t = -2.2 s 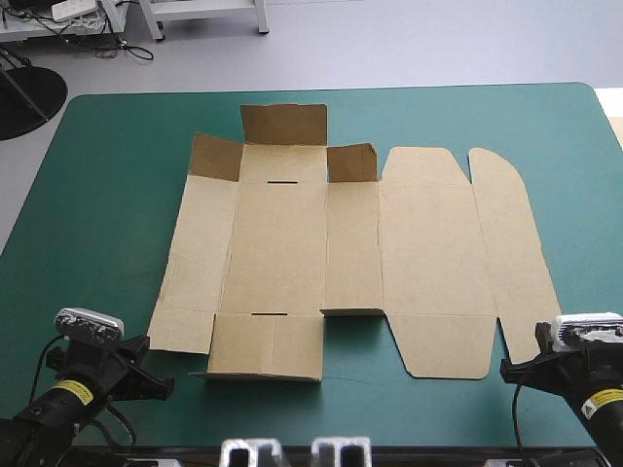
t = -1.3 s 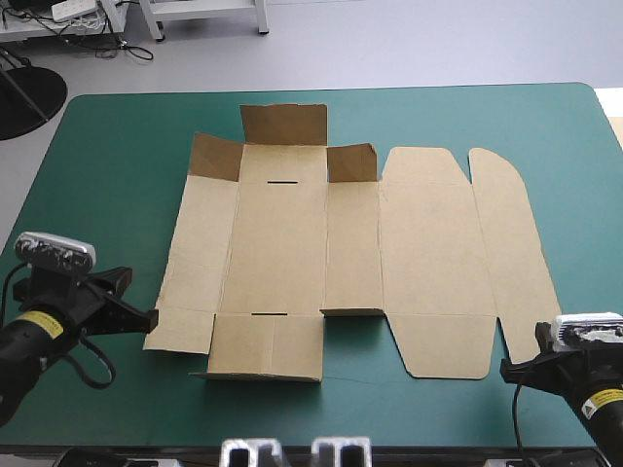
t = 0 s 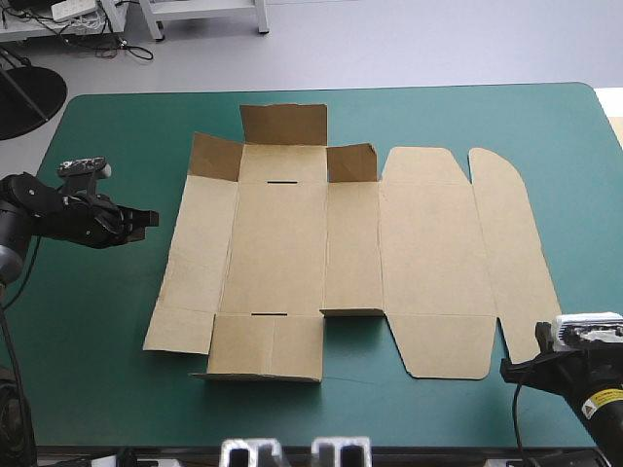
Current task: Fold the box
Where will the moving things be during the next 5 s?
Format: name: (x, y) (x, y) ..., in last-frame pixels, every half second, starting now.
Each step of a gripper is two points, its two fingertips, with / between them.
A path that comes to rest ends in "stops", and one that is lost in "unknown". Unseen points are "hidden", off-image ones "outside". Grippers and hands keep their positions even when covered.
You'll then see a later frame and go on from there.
brown cardboard box: (354, 251) (354, 251) (354, 251) (356, 251) (358, 251) (360, 251) (349, 232) (342, 258) (365, 281) (379, 287) (379, 283)
left gripper: (142, 224)/(145, 235) (158, 241)/(161, 248) (173, 257)/(178, 260) (186, 264)/(190, 266) (198, 269)/(202, 271) (210, 273)/(214, 275) (206, 191)/(209, 194) (248, 143)/(251, 147) (301, 146)/(303, 152) (326, 145)/(327, 151) (330, 143)/(331, 149)
right gripper: (503, 362)/(539, 325) (503, 362)/(539, 325) (503, 362)/(539, 325) (503, 362)/(539, 325) (503, 362)/(539, 325) (503, 362)/(539, 325) (503, 362)/(539, 325) (507, 362)/(544, 324) (515, 334)/(555, 293) (523, 239)/(568, 200) (494, 151)/(533, 126)

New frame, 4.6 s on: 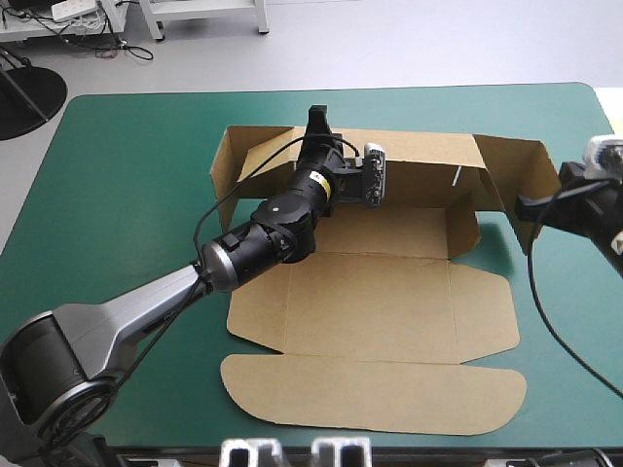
right gripper: (520, 199)/(566, 164) (484, 131)/(520, 111) (483, 113)/(509, 101) (477, 118)/(494, 110) (468, 132)/(480, 127) (465, 151)/(474, 149) (464, 170)/(470, 173) (462, 199)/(467, 203) (463, 229)/(465, 219) (464, 239)/(461, 210) (458, 239)/(449, 210)

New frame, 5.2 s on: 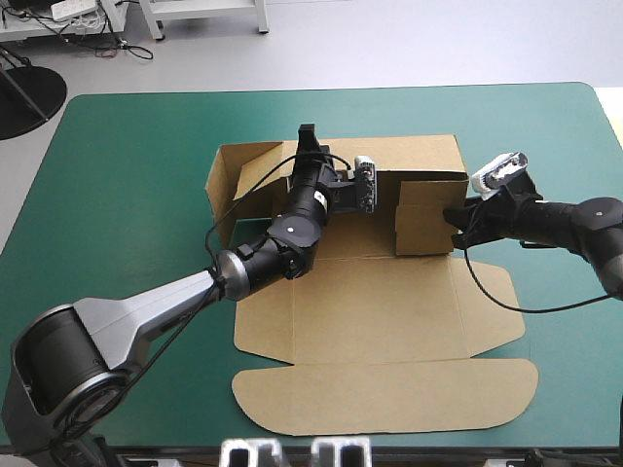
brown cardboard box: (373, 288) (377, 279) (376, 280) (377, 284) (379, 287) (379, 289) (369, 292) (359, 295) (365, 306) (369, 307) (371, 307)
left gripper: (325, 147)/(326, 153) (325, 144)/(326, 150) (328, 137)/(329, 158) (346, 133)/(343, 167) (341, 126)/(359, 147) (316, 119)/(355, 124) (223, 114)/(252, 123) (130, 110)/(150, 123) (127, 144)/(142, 151) (127, 157)/(139, 163) (127, 157)/(139, 163)
right gripper: (456, 238)/(445, 212) (455, 217)/(449, 189) (455, 214)/(448, 190) (455, 209)/(447, 191) (455, 203)/(447, 192) (454, 197)/(447, 192) (447, 193)/(441, 190) (441, 190)/(435, 188) (442, 196)/(437, 194) (442, 199)/(431, 196) (445, 186)/(426, 181)

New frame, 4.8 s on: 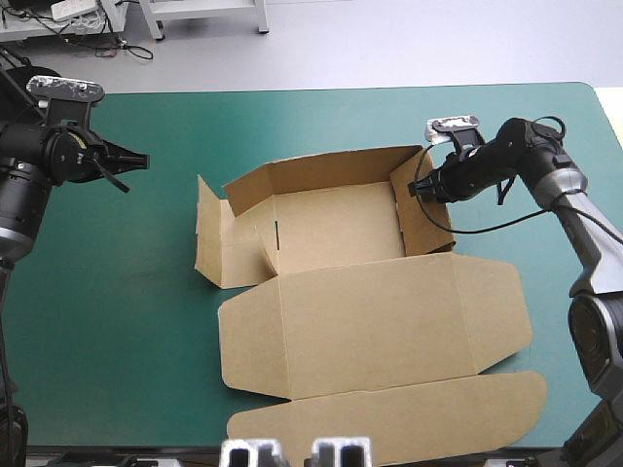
brown cardboard box: (372, 307) (369, 306) (369, 306) (369, 306) (375, 311) (367, 308) (339, 249) (316, 198) (323, 197) (327, 194) (334, 194)
left gripper: (127, 157)/(139, 162) (127, 158)/(139, 163) (128, 158)/(141, 163) (130, 158)/(143, 163) (136, 161)/(149, 166) (101, 154)/(107, 160) (119, 143)/(121, 149) (147, 127)/(149, 132) (174, 112)/(175, 117) (196, 113)/(197, 118) (219, 124)/(220, 130)
right gripper: (440, 202)/(422, 197) (451, 164)/(431, 159) (451, 179)/(434, 178) (446, 197)/(428, 198) (430, 202)/(419, 202) (420, 193)/(413, 192) (425, 140)/(418, 138) (431, 93)/(424, 91) (432, 91)/(426, 90) (423, 90)/(416, 88) (416, 88)/(410, 86)

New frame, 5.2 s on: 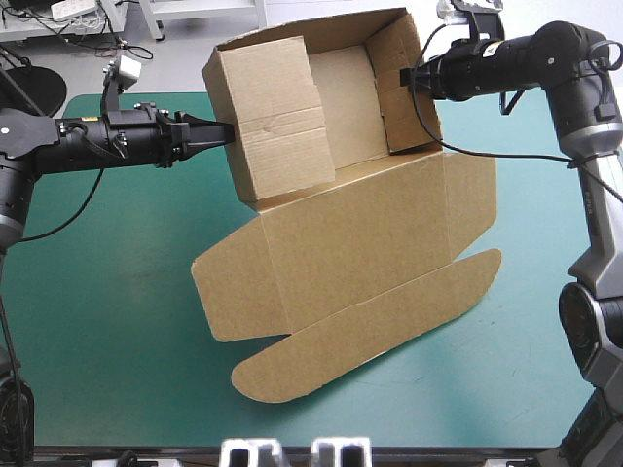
brown cardboard box: (341, 195) (343, 195) (340, 185) (334, 178) (332, 183) (334, 197) (338, 212) (330, 217) (326, 235) (328, 268) (329, 301)
left gripper: (234, 129)/(234, 136) (238, 126)/(238, 133) (238, 123)/(238, 130) (234, 114)/(234, 121) (227, 105)/(227, 112) (224, 118)/(224, 125) (225, 136)/(224, 142) (224, 133)/(220, 138) (229, 145)/(224, 149) (243, 173)/(236, 176) (256, 202)/(249, 203)
right gripper: (419, 87)/(412, 85) (419, 84)/(413, 82) (419, 77)/(412, 75) (419, 73)/(412, 71) (415, 79)/(408, 77) (402, 90)/(395, 88) (394, 101)/(387, 99) (401, 111)/(394, 109) (405, 133)/(399, 132) (409, 169)/(401, 169) (412, 206)/(404, 206)

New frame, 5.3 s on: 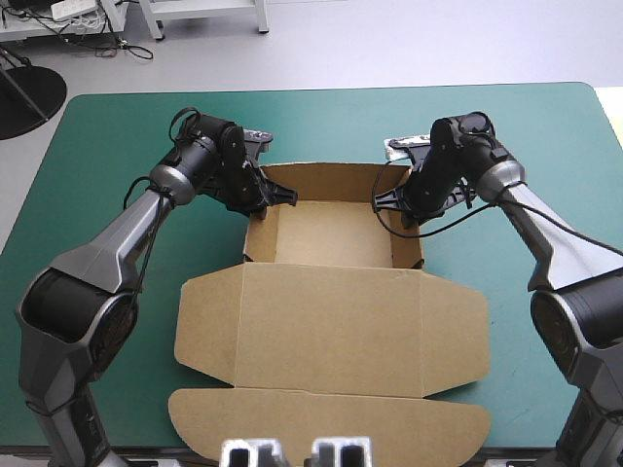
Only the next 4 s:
brown cardboard box: (330, 318) (337, 319) (337, 319) (337, 319) (337, 319) (338, 318) (384, 287) (474, 272) (513, 273)
left gripper: (263, 217)/(255, 217) (270, 209)/(234, 203) (222, 149)/(215, 159) (160, 138)/(184, 174) (131, 272)/(147, 325) (121, 338)/(136, 393) (110, 345)/(130, 397) (97, 339)/(123, 388) (93, 337)/(120, 385)
right gripper: (414, 225)/(406, 226) (425, 207)/(398, 211) (428, 187)/(401, 191) (432, 184)/(405, 186) (430, 203)/(406, 206) (419, 214)/(409, 215) (473, 197)/(467, 196) (585, 198)/(579, 197) (620, 207)/(616, 204)

